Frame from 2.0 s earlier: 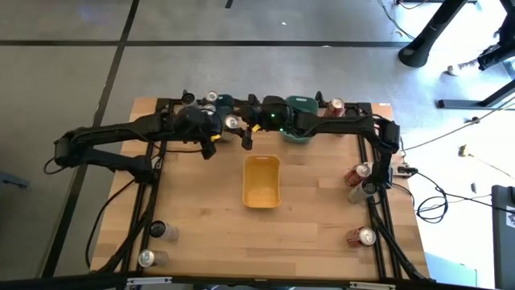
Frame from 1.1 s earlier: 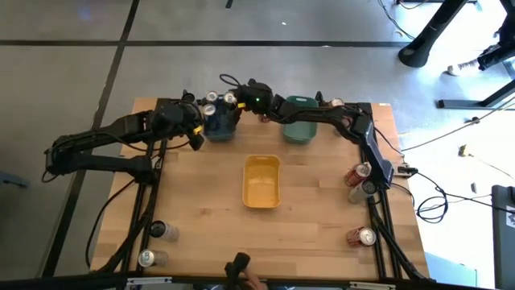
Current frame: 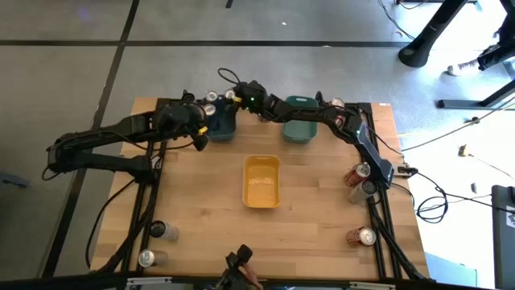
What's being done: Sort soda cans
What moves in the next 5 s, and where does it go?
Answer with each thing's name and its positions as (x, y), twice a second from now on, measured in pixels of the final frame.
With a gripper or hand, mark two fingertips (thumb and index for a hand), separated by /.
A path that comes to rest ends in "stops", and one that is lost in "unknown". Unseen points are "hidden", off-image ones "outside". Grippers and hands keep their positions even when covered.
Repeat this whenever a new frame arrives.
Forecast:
robot's left gripper: (207, 122)/(207, 122) (210, 125)/(210, 125) (210, 125)/(210, 125) (209, 125)/(210, 125) (210, 124)/(210, 124) (217, 128)/(221, 137) (215, 141)/(218, 156) (183, 191)/(189, 201) (166, 217)/(176, 227) (142, 245)/(157, 254) (142, 244)/(157, 255)
robot's right gripper: (224, 96)/(231, 89) (223, 98)/(230, 91) (221, 98)/(231, 90) (221, 93)/(230, 83) (241, 112)/(246, 97) (260, 164)/(260, 149) (274, 165)/(277, 150) (276, 166)/(279, 151) (271, 163)/(275, 147) (266, 157)/(270, 142) (263, 157)/(267, 141)

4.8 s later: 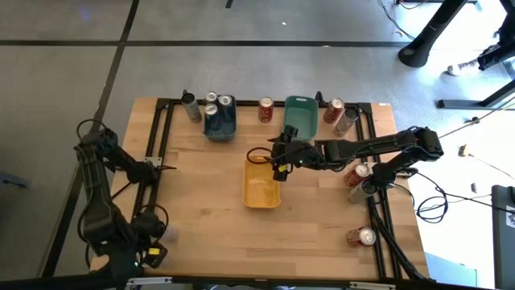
silver soda can: hidden hidden hidden hidden hidden hidden (190, 239) (214, 171) (223, 118) (225, 113) (225, 117)
robot's left gripper: (141, 243)/(156, 254) (144, 246)/(156, 260) (143, 253)/(154, 268) (144, 253)/(154, 269) (145, 256)/(154, 268) (152, 253)/(161, 263) (180, 228)/(186, 239) (205, 160)/(211, 171) (213, 108)/(221, 117) (219, 103)/(225, 113) (223, 110)/(229, 119)
robot's right gripper: (264, 156)/(268, 141) (263, 158)/(266, 142) (262, 159)/(265, 143) (262, 160)/(265, 144) (263, 162)/(266, 146) (269, 162)/(271, 146) (276, 165)/(278, 149) (278, 156)/(280, 141) (273, 143)/(276, 128) (271, 143)/(274, 128) (270, 146)/(273, 131)

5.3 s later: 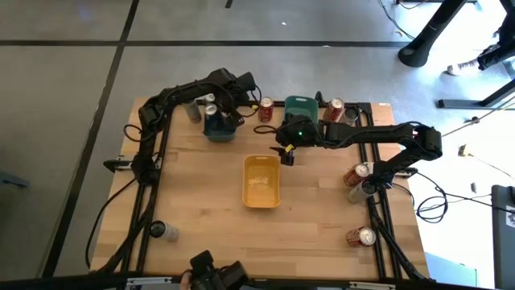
hand on the left: (196, 284)/(188, 273) (192, 284)/(184, 273) (165, 288)/(157, 281) outside outside outside (133, 287)/(124, 278) outside outside outside outside
robot's left gripper: (226, 109)/(231, 119) (225, 105)/(232, 118) (215, 88)/(223, 102) (200, 90)/(209, 103) (196, 87)/(206, 100) (197, 83)/(208, 99) (192, 85)/(204, 101) (178, 83)/(194, 95) (180, 92)/(195, 101) (184, 100)/(198, 110) (186, 101)/(196, 109)

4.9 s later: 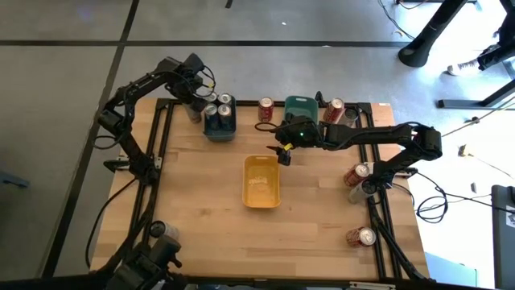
slim pale can with black top: (192, 108) (192, 107) (189, 100) (212, 121) (235, 142) (251, 159) (255, 163) hidden hidden hidden hidden
robot's left gripper: (185, 101)/(197, 110) (186, 100)/(195, 107) (180, 95)/(190, 103) (194, 109)/(203, 118) (223, 132)/(230, 144) (245, 151)/(250, 165) (246, 151)/(250, 165) (249, 154)/(253, 167) (248, 153)/(253, 165) (250, 152)/(255, 166) (251, 150)/(256, 166)
robot's right gripper: (267, 146)/(270, 132) (271, 144)/(274, 130) (289, 149)/(292, 135) (292, 166)/(294, 152) (298, 178)/(300, 163) (304, 184)/(306, 169) (304, 180)/(306, 165) stops

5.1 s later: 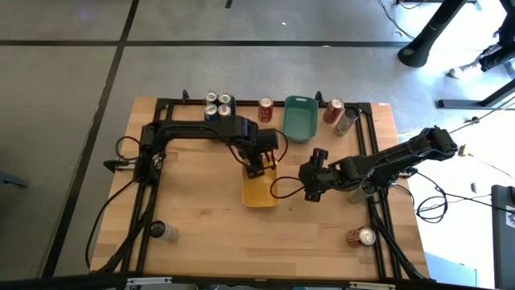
slim pale can with black top: (345, 122) (345, 122) (345, 122) (345, 122) (345, 122) (345, 122) (345, 122) (345, 122) (345, 122) (340, 123) (321, 131)
robot's left gripper: (252, 150)/(257, 166) (242, 134)/(247, 150) (227, 138)/(232, 154) stops
robot's right gripper: (301, 180)/(304, 166) (301, 173)/(305, 158) (319, 140)/(327, 128) (328, 109)/(338, 97) (329, 109)/(342, 97) (338, 115)/(351, 103) (341, 114)/(356, 106) (341, 124)/(354, 115) (339, 122)/(350, 115) (339, 122)/(350, 116) (315, 133)/(322, 124)

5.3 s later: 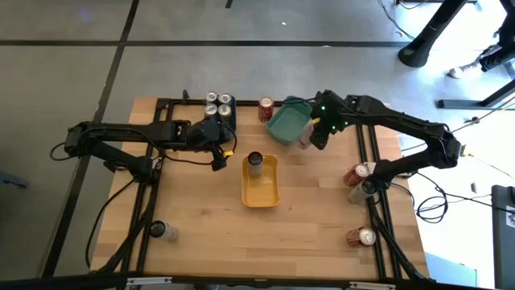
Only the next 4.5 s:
slim pale can with black top: (310, 135) (284, 155) (277, 163) (272, 169) (271, 168) (270, 168) (270, 168) (269, 165) stops
robot's right gripper: (311, 138)/(317, 128) (288, 160)/(289, 147) (278, 171)/(278, 158) (276, 171)/(277, 159) (275, 171)/(275, 154) (272, 173)/(272, 155) (270, 174)/(269, 159) (269, 168)/(269, 154) (269, 165)/(270, 150) (276, 164)/(276, 147)

